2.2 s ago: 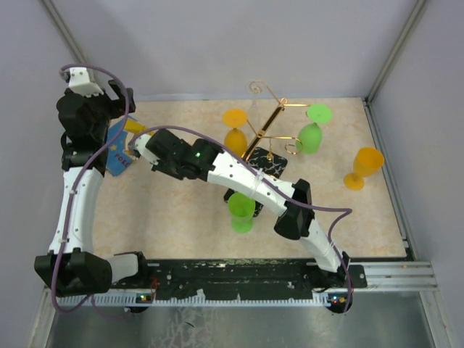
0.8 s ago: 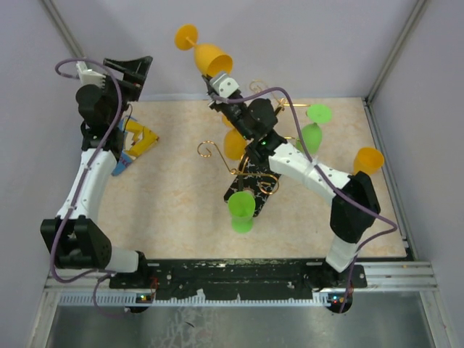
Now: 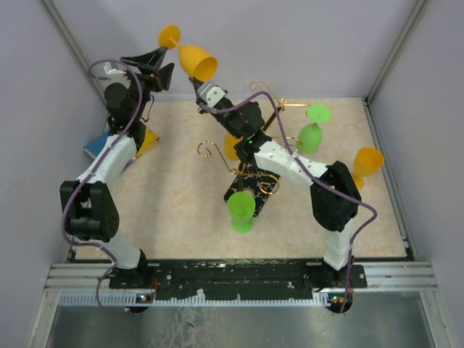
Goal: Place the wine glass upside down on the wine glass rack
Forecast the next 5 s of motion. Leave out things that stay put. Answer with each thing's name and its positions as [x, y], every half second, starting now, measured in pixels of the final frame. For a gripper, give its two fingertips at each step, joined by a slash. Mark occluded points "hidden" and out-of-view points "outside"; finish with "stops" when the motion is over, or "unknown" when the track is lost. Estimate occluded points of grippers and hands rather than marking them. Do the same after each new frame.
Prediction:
orange wine glass: [191, 56] [183, 63] [181, 65] [183, 64] [182, 62] [173, 61] [161, 77] [166, 121] [180, 163] [189, 176] [199, 178]
robot's left gripper: [172, 63]/[165, 47] [174, 57]/[168, 46] [174, 55]/[171, 50] [171, 51]/[171, 51] [172, 49]/[172, 49] [150, 43]/[150, 43] [150, 57]/[150, 57] [167, 106]/[167, 106] [186, 148]/[186, 148] [195, 169]/[195, 169] [207, 170]/[207, 170]
robot's right gripper: [189, 77]/[190, 77] [183, 84]/[183, 84] [180, 87]/[180, 86] [181, 88]/[182, 87] [183, 91]/[187, 85] [188, 88]/[195, 80] [218, 69]/[227, 62] [255, 54]/[267, 49] [265, 41]/[280, 36] [266, 44]/[280, 39] [267, 45]/[282, 40]

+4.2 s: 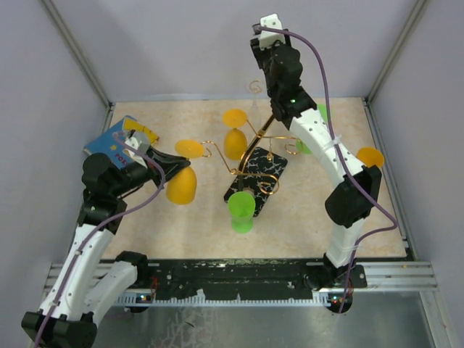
orange wine glass: [183, 175] [194, 177] [204, 179] [206, 173] [205, 169] [201, 168] [205, 169] [209, 170] stops
robot's left gripper: [189, 160]/[189, 160] [202, 173]/[202, 173] [211, 168]/[211, 168] [210, 161]/[210, 161] [208, 156]/[208, 156] [201, 154]/[201, 154] [208, 162]/[209, 163] [202, 162]/[210, 173] [201, 172]/[208, 180] [211, 193]/[215, 200] [227, 202]/[229, 209]
robot's right gripper: [265, 43]/[280, 39] [266, 45]/[281, 39] [268, 45]/[283, 39] [268, 45]/[284, 39] [270, 45]/[286, 38] [269, 45]/[285, 38] [269, 46]/[285, 38] [269, 46]/[285, 38] [272, 47]/[289, 40] [274, 50]/[292, 43] [276, 56]/[293, 50]

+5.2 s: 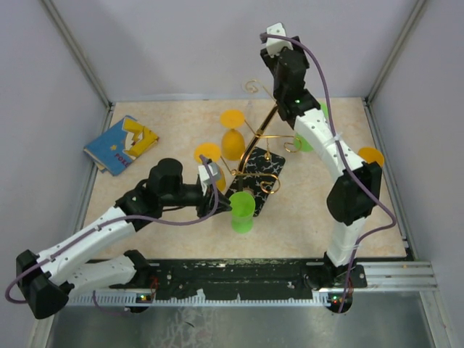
green wine glass: [241, 211] [241, 211] [241, 211] [241, 211] [242, 212] [244, 213] [246, 214] [254, 201] [256, 183] [262, 182] [270, 159]
robot's left gripper: [231, 204]/[232, 209] [240, 211]/[240, 216] [247, 216]/[247, 222] [247, 214]/[248, 223] [247, 217]/[248, 223] [248, 220]/[248, 220] [249, 222]/[249, 222] [251, 209]/[251, 209] [251, 192]/[251, 192] [254, 187]/[254, 187] [264, 175]/[264, 175]
robot's right gripper: [282, 55]/[299, 49] [288, 56]/[307, 50] [297, 55]/[318, 49] [301, 56]/[323, 50] [298, 57]/[327, 49] [296, 59]/[328, 50] [296, 58]/[328, 49] [300, 56]/[332, 48] stops

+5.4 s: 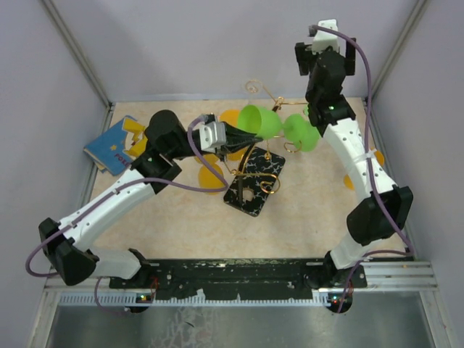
green wine glass: [269, 124] [250, 67] [230, 35] [224, 34] [224, 35] [225, 34] [225, 34] [223, 31] [220, 28] [217, 24] [216, 25]
robot's left gripper: [262, 137]/[262, 137] [249, 84]/[249, 84] [232, 56]/[232, 56] [222, 52]/[222, 52] [226, 58]/[226, 58] [222, 53]/[222, 53] [224, 55]/[224, 55] [225, 58]/[225, 58] [221, 54]/[221, 54] [221, 47]/[221, 47] [223, 47]/[227, 52]
robot's right gripper: [315, 53]/[348, 50] [316, 38]/[353, 40] [280, 39]/[298, 42] [268, 36]/[278, 39] [256, 35]/[261, 36] [256, 34]/[260, 34] [245, 28]/[245, 26] [233, 19]/[232, 17] [225, 12]/[224, 10] [220, 8]/[219, 7] outside

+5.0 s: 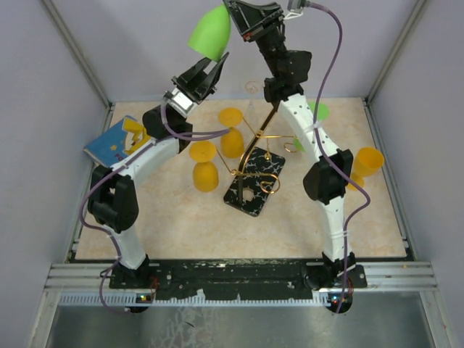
green wine glass: [216, 25] [214, 29] [239, 19] [266, 24] [300, 57] [308, 122] [313, 161] [303, 176] [293, 177] [287, 172] [284, 168]
robot's left gripper: [223, 48]/[228, 53] [219, 52]/[232, 66] [214, 54]/[230, 69] [204, 44]/[222, 58] [178, 15]/[198, 26] [184, 12]/[201, 22] [185, 13]/[202, 22] [186, 17]/[202, 25] [183, 17]/[199, 25] stops
robot's right gripper: outside [217, 6]/[217, 5] outside outside [306, 30]/[308, 29] [314, 100]/[317, 99] [313, 137]/[316, 136] [298, 158]/[300, 157] [290, 159]/[292, 158] [285, 156]/[287, 155] [286, 153]/[288, 152]

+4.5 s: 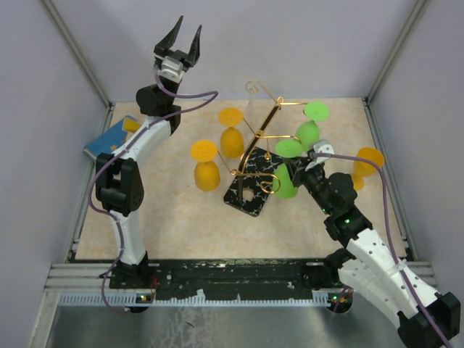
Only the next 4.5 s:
orange wine glass: [206, 167] [208, 167] [215, 174] [225, 181] stops
green wine glass: [286, 171] [283, 168] [287, 164] [290, 160] [291, 160] [289, 157] [292, 154] [296, 153] [294, 156] [296, 157]
gold wine glass rack: [256, 157] [257, 157] [261, 158] [265, 159] stops
orange wine glass: [231, 134] [232, 134] [234, 138] [237, 143] stops
robot's right gripper: [286, 156]/[288, 155] [286, 153]/[288, 152] [289, 149]/[291, 148] [294, 146]/[296, 145] [295, 148]/[297, 147] [293, 144]/[295, 144] [296, 141]/[298, 141] [303, 140]/[305, 140] [298, 146]/[300, 146] [297, 151]/[309, 147]

